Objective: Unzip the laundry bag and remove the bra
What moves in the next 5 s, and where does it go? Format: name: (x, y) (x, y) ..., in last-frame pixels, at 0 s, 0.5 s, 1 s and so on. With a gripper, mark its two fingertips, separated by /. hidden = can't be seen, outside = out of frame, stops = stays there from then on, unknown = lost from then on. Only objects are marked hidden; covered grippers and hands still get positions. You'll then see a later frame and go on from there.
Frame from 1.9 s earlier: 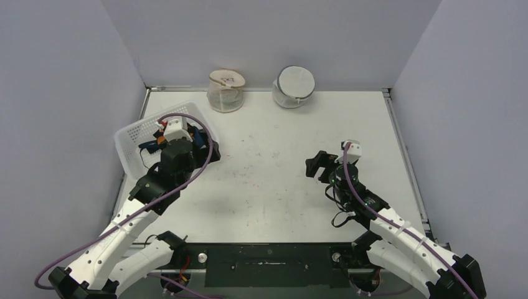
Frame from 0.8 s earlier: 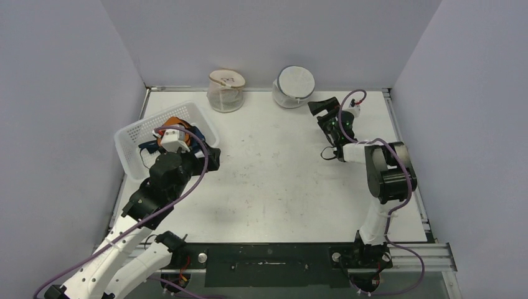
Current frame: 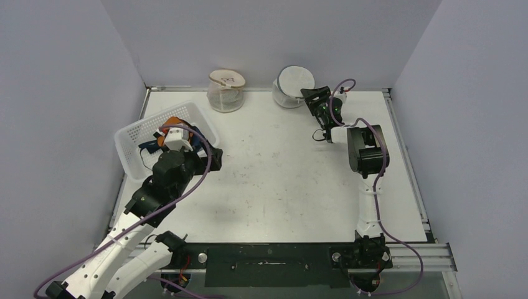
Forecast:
white mesh laundry bag with blue-grey zipper: (294, 87) (298, 101) (296, 136) (303, 165) (305, 172) (304, 173) (309, 175) (313, 175) (314, 175) (285, 174) (259, 174)
robot's left gripper: (195, 153)/(221, 150) (194, 153)/(219, 149) (206, 153)/(229, 153) (243, 187)/(261, 189) (263, 192)/(281, 190) (288, 187)/(298, 182) (291, 186)/(300, 181) (292, 183)/(299, 179) (300, 180)/(304, 178) (289, 176)/(290, 176) (249, 170)/(250, 169)
robot's right gripper: (302, 90)/(306, 99) (302, 98)/(303, 99) (304, 122)/(305, 124) (313, 166)/(314, 167) (313, 177)/(313, 178) (312, 178)/(313, 180) (309, 181)/(313, 187) (311, 179)/(323, 188) (313, 185)/(328, 194) (317, 172)/(336, 175) (305, 160)/(328, 159)

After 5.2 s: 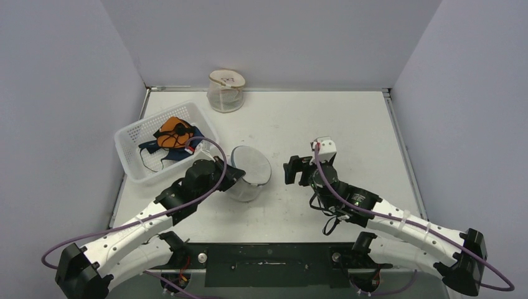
robot's right gripper: (285, 164)/(310, 160) (273, 194)/(288, 184) (267, 190)/(276, 184) (265, 190)/(272, 186) (262, 191)/(269, 187) (260, 191)/(266, 187) stops

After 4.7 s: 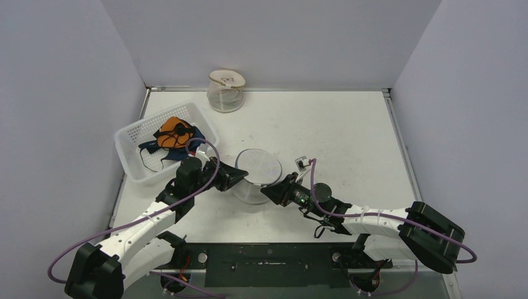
white mesh laundry bag with blue-grey zipper: (257, 177) (257, 177) (258, 177) (277, 175) (284, 175) (276, 177) (275, 179) (273, 180) (272, 181) (278, 177) (284, 177)
robot's left gripper: (246, 173)/(247, 172) (246, 173)/(247, 173) (246, 175)/(247, 173) (263, 171)/(263, 171) (269, 167)/(278, 160) (251, 187)/(265, 178) (260, 195)/(270, 187) (264, 190)/(267, 187) (262, 185)/(264, 184) (265, 182)/(266, 181) (272, 173)/(275, 171)
robot's right gripper: (261, 189)/(264, 188) (263, 188)/(265, 188) (274, 190)/(276, 189) (282, 198)/(284, 198) (284, 198)/(286, 197) (276, 198)/(278, 197) (268, 201)/(270, 200) (266, 202)/(268, 201) (278, 200)/(280, 199) (286, 198)/(288, 197) (281, 203)/(283, 202)

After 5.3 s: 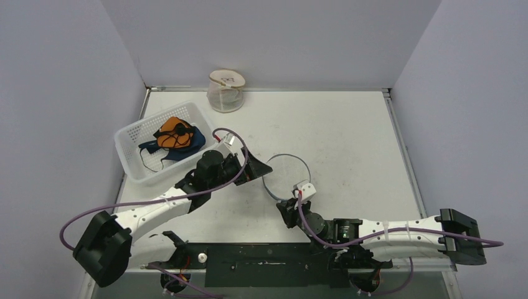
white mesh laundry bag with blue-grey zipper: (286, 179) (283, 181) (280, 182) (278, 181) (276, 180) (286, 176) (278, 179) stops
robot's left gripper: (257, 174)/(271, 168) (259, 197)/(272, 191) (265, 192)/(269, 188) (263, 186)/(264, 185) (260, 180)/(261, 179) (267, 171)/(275, 167) (244, 195)/(258, 186) (257, 200)/(267, 192) (265, 190)/(266, 189) (262, 186)/(263, 185) (265, 181)/(266, 181)

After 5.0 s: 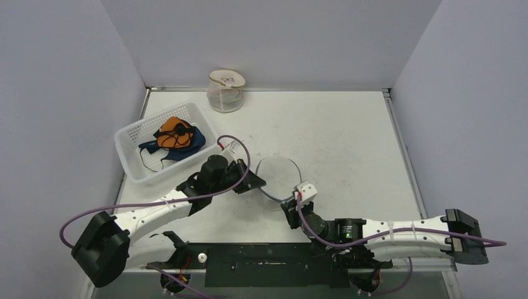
robot's left gripper: (264, 182)/(265, 182) (260, 184)/(275, 179) (243, 200)/(258, 195) (256, 199)/(267, 193) (262, 192)/(264, 191) (260, 187)/(260, 186) (266, 179)/(267, 179) (250, 188)/(264, 182) (259, 207)/(273, 199) (262, 196)/(266, 193) (261, 191)/(262, 190)
robot's right gripper: (282, 205)/(284, 204) (279, 205)/(281, 204) (272, 206)/(274, 205) (267, 209)/(269, 207) (268, 208)/(270, 207) (279, 204)/(281, 203) (286, 203)/(288, 202) (282, 205)/(285, 203) (272, 207)/(274, 205) (265, 210)/(267, 208) (271, 207)/(273, 206)

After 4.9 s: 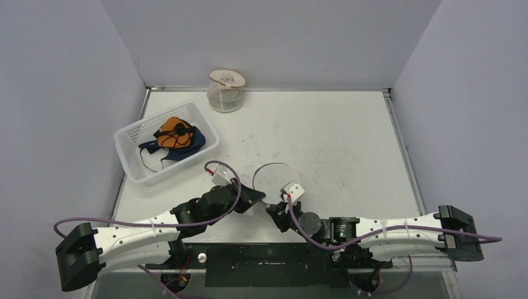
robot's left gripper: (263, 194)/(264, 193) (257, 185)/(258, 184) (256, 186)/(266, 179) (249, 198)/(263, 190) (258, 201)/(268, 193) (258, 190)/(260, 189) (255, 186)/(256, 185) (252, 187)/(257, 182) (251, 197)/(263, 189) (256, 194)/(262, 190) (257, 190)/(258, 189)
robot's right gripper: (266, 209)/(268, 207) (281, 204)/(283, 203) (283, 205)/(285, 203) (277, 205)/(280, 204) (268, 210)/(270, 208) (262, 205)/(264, 203) (270, 204)/(272, 203) (278, 202)/(281, 201) (274, 204)/(276, 203) (266, 205)/(268, 204) (270, 206)/(272, 205)

